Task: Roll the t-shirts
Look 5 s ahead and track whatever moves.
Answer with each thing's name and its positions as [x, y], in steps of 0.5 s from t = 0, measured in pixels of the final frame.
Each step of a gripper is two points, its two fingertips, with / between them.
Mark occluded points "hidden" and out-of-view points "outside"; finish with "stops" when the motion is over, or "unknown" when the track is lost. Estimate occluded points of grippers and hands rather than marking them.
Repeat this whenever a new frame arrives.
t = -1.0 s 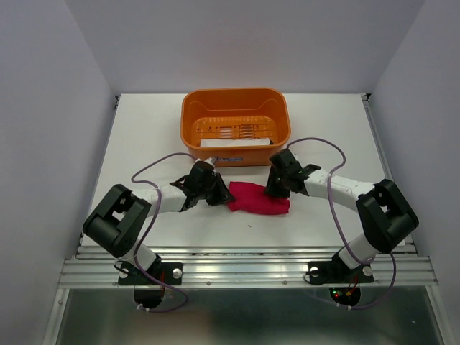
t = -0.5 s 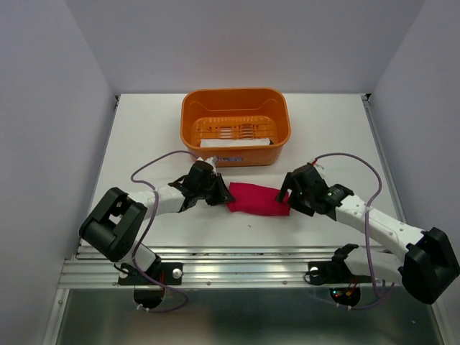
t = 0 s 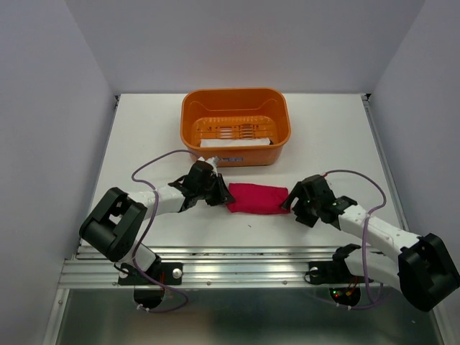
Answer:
rolled red t-shirt: [258, 198] [257, 198] [258, 198] [258, 195] [260, 180] [255, 147] [246, 122] [234, 109] [233, 123] stops
robot's left gripper: [233, 200]/[234, 200] [233, 201]/[234, 200] [232, 201]/[234, 201] [232, 201]/[234, 201] [235, 182]/[237, 182] [232, 158]/[234, 158] [212, 113]/[214, 113] [208, 110]/[210, 110] [210, 124]/[212, 124] [211, 128]/[213, 128] [207, 129]/[216, 129]
robot's right gripper: [280, 206]/[296, 217] [278, 200]/[292, 212] [276, 193]/[287, 204] [282, 199]/[282, 199] [284, 179]/[284, 179] [288, 150]/[289, 151] [270, 110]/[271, 110] [257, 108]/[258, 109] [254, 124]/[255, 124] [255, 124]/[256, 124] [250, 123]/[263, 126]

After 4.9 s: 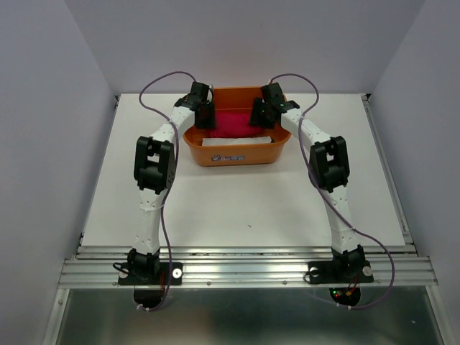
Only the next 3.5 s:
robot's left gripper: [208, 128]/[215, 128] [204, 130]/[216, 129] [202, 109]/[216, 108] [216, 121]/[228, 120] [217, 125]/[229, 123] [212, 94]/[226, 93] [184, 99]/[201, 99] [172, 136]/[188, 134]
robot's right gripper: [251, 123]/[262, 126] [250, 117]/[266, 122] [250, 98]/[266, 103] [243, 122]/[258, 126] [246, 116]/[263, 120] [270, 87]/[293, 93] [319, 124]/[345, 134] [331, 163]/[356, 177]

